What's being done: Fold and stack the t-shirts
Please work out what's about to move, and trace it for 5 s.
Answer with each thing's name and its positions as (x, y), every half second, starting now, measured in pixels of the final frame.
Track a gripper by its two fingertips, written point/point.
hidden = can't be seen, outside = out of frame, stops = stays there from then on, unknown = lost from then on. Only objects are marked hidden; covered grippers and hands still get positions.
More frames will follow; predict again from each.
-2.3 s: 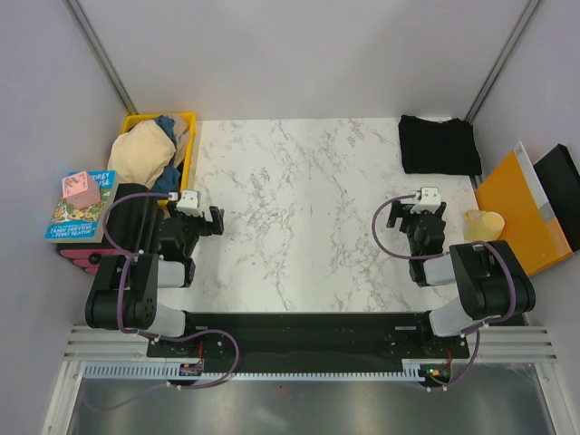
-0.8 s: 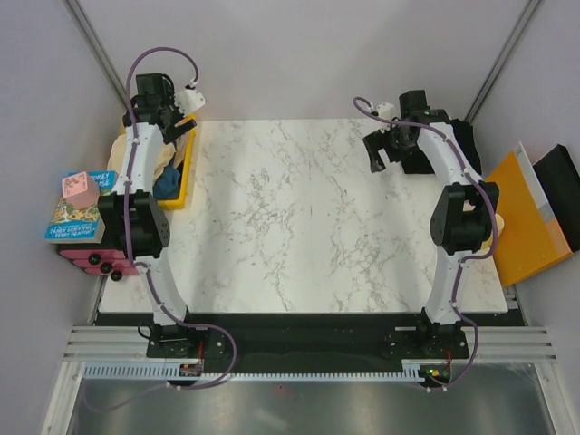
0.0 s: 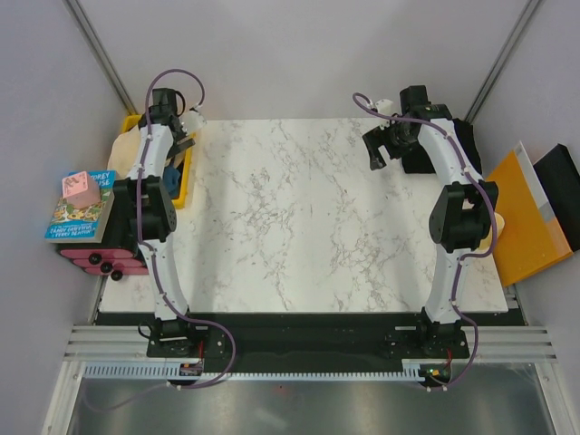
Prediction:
cream t-shirt: (141, 155) (144, 154) (176, 144) (286, 152) (295, 188) (293, 195) (293, 195) (293, 195) (295, 195) (275, 168) (321, 153)
robot's left gripper: (149, 131)/(164, 153) (161, 146)/(161, 146) (182, 104)/(182, 104) (259, 98)/(259, 98) (270, 145)/(280, 169) (233, 148)/(248, 174) (168, 149)/(194, 165) (166, 160)/(194, 173) (174, 169)/(199, 183) (177, 171)/(202, 181) (181, 162)/(206, 172)
robot's right gripper: (372, 167)/(392, 155) (371, 168)/(392, 156) (367, 161)/(389, 151) (354, 156)/(373, 145) (339, 146)/(355, 124) (336, 184)/(349, 164) (280, 171)/(289, 148) (254, 196)/(260, 175) (259, 178)/(259, 178) (238, 87)/(238, 87) (350, 75)/(350, 75)

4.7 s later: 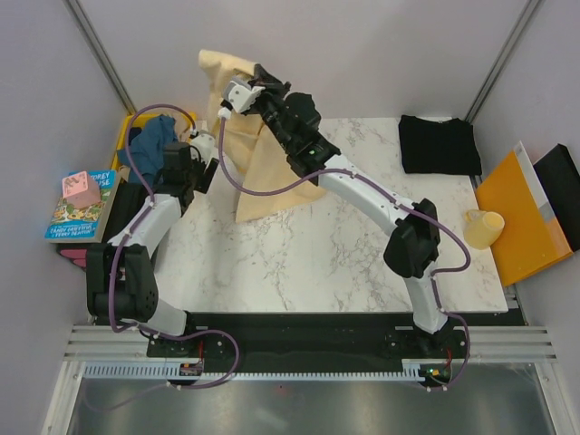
cream t-shirt: (265, 154) (351, 152) (369, 180) (385, 190) (390, 192) (394, 192) (367, 191) (339, 189) (325, 189) (322, 190) (319, 191)
robot's left gripper: (177, 167)/(202, 176) (186, 161)/(211, 172) (236, 152)/(252, 172) (287, 142)/(293, 168) (320, 150)/(317, 178) (339, 166)/(333, 193) (335, 168)/(335, 168) (287, 168)/(287, 168) (257, 198)/(257, 199) (253, 199)/(252, 201) (252, 198)/(251, 201)
robot's right gripper: (256, 64)/(256, 64) (381, 103)/(381, 103) (385, 151)/(395, 134) (447, 152)/(465, 137) (437, 181)/(453, 167) (419, 176)/(433, 163) (415, 181)/(429, 168) (410, 183)/(424, 170) (369, 191)/(380, 175) (347, 195)/(354, 181) (348, 178)/(357, 163)

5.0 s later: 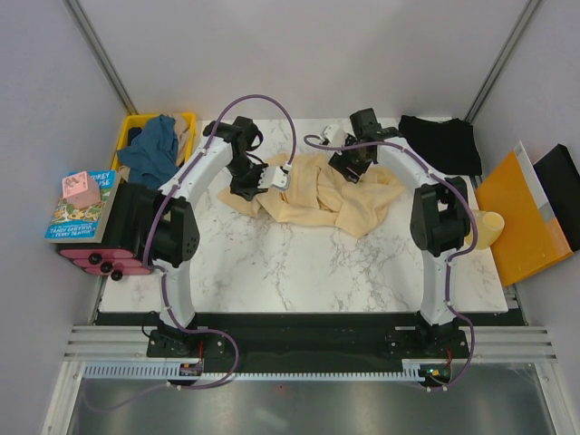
cream t-shirt: (319, 191) (319, 191) (319, 191) (319, 192) (317, 192) (316, 191) (314, 187) (303, 188) (301, 193) stops
robot's left gripper: (252, 198)/(251, 201) (251, 198)/(250, 201) (250, 200)/(250, 202) (250, 201)/(249, 204) (249, 200)/(248, 203) (248, 200)/(248, 203) (244, 207)/(244, 207) (257, 205)/(255, 213) (258, 191)/(254, 209) (242, 216)/(238, 230) (240, 211)/(237, 225)
robot's right gripper: (347, 179)/(356, 164) (346, 194)/(350, 184) (352, 167)/(352, 167) (347, 183)/(354, 169) (343, 189)/(349, 179) (346, 187)/(346, 187) (365, 128)/(365, 128) (385, 112)/(385, 112) (387, 111)/(387, 111) (386, 113)/(386, 113) (383, 114)/(383, 114)

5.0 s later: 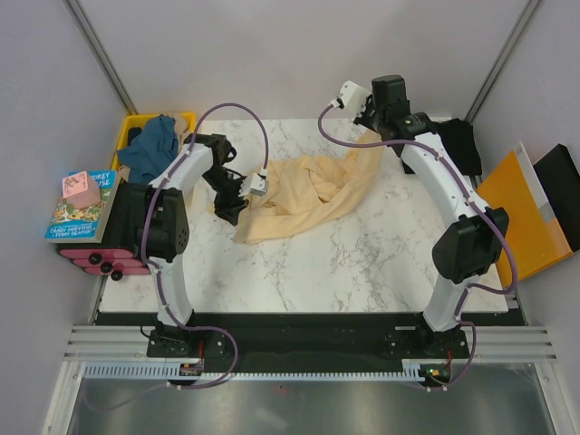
cream t-shirt: (301, 193) (301, 193) (301, 193) (297, 187) (287, 149) (298, 81) (317, 89) (317, 112) (314, 166) (305, 190) (304, 165)
robot's left gripper: (240, 211)/(237, 225) (243, 220)/(240, 232) (243, 225)/(243, 226) (242, 216)/(242, 216) (200, 92)/(200, 92) outside (159, 1)/(159, 1) outside (160, 6)/(160, 6) (206, 90)/(206, 90) (195, 68)/(194, 91)
robot's right gripper: (383, 114)/(383, 114) (381, 117)/(381, 117) (381, 117)/(381, 117) (383, 114)/(383, 114) (412, 69)/(412, 69) outside outside outside outside (393, 54)/(393, 54) (402, 65)/(424, 51)

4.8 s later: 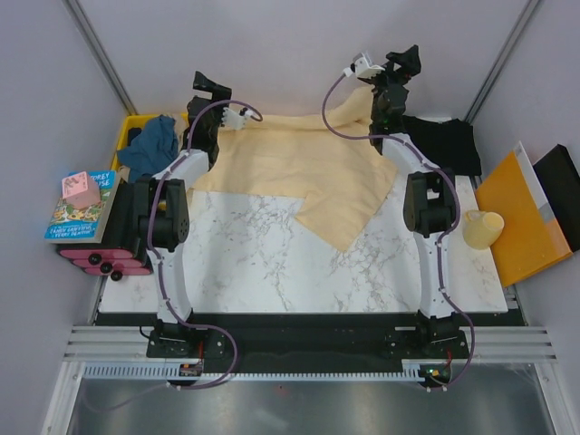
robot's left gripper: (200, 73)/(198, 96) (193, 96)/(192, 122) (212, 176)/(206, 201) (191, 152)/(187, 176) (184, 145)/(181, 169) (175, 143)/(172, 167) (178, 150)/(175, 174) (181, 152)/(177, 177) (188, 158)/(183, 181) (211, 195)/(204, 216) (205, 185)/(201, 200)
robot's right gripper: (392, 57)/(413, 43) (414, 76)/(438, 53) (347, 220)/(347, 194) (347, 243)/(341, 217) (349, 257)/(342, 235) (339, 249)/(338, 245) (348, 239)/(348, 239) (381, 205)/(381, 205) (400, 181)/(400, 181) (396, 174)/(396, 174) (394, 171)/(394, 171)

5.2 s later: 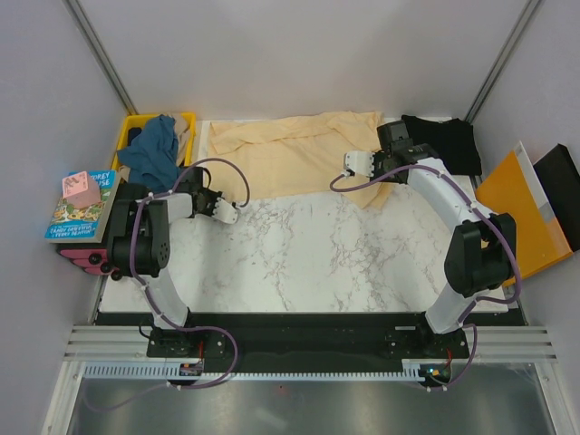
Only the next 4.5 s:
cream t-shirt: (302, 157) (304, 154) (311, 142) (295, 117) (306, 137) (312, 124) (325, 82) (354, 169) (338, 182) (340, 148)
robot's left gripper: (204, 197)/(204, 197) (206, 165)/(206, 165) (192, 128)/(192, 128) (151, 48)/(151, 48) (149, 9)/(149, 9) outside outside (204, 166)/(204, 166) (207, 188)/(207, 188) (157, 47)/(157, 47)
robot's right gripper: (394, 171)/(394, 171) (393, 162)/(393, 162) (405, 105)/(405, 105) (481, 21)/(481, 21) outside outside outside (422, 131)/(422, 131) (410, 148)/(410, 148) (475, 14)/(475, 14)

